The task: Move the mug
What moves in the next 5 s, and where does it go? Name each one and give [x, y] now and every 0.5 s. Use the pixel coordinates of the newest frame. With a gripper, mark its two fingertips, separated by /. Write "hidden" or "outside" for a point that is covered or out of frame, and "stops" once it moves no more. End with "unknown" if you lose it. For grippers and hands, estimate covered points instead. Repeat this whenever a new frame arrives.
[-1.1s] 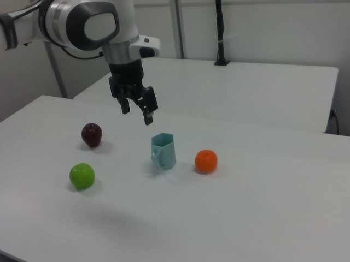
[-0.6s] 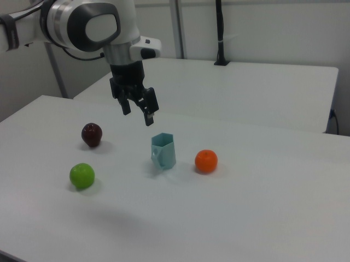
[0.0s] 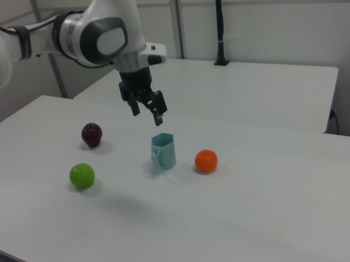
light blue mug: [163, 151] [163, 151] [163, 151] [163, 151] [163, 151] [163, 151] [166, 149] [165, 147] [163, 146] [159, 148] [150, 162]
gripper: [160, 124]/[139, 115] [165, 134]/[144, 126] [160, 146]/[140, 140] [162, 149]/[141, 143] [165, 153]/[144, 148] [162, 157]/[150, 153] [159, 158]/[153, 156] [158, 158]/[153, 156] [157, 156]/[152, 155] [150, 155]/[144, 153] [138, 171]/[132, 169]

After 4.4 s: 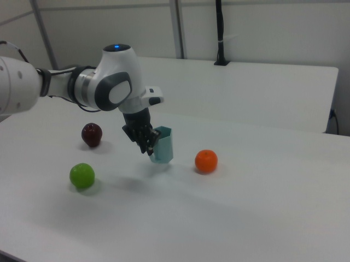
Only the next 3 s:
light blue mug: [161, 145] [152, 160] [143, 174] stops
gripper: [151, 154]/[146, 153] [140, 167]/[135, 165] [132, 182]/[126, 180] [131, 185]/[126, 183] [137, 186]/[120, 179] [147, 156]/[125, 147] [155, 132]/[133, 122]

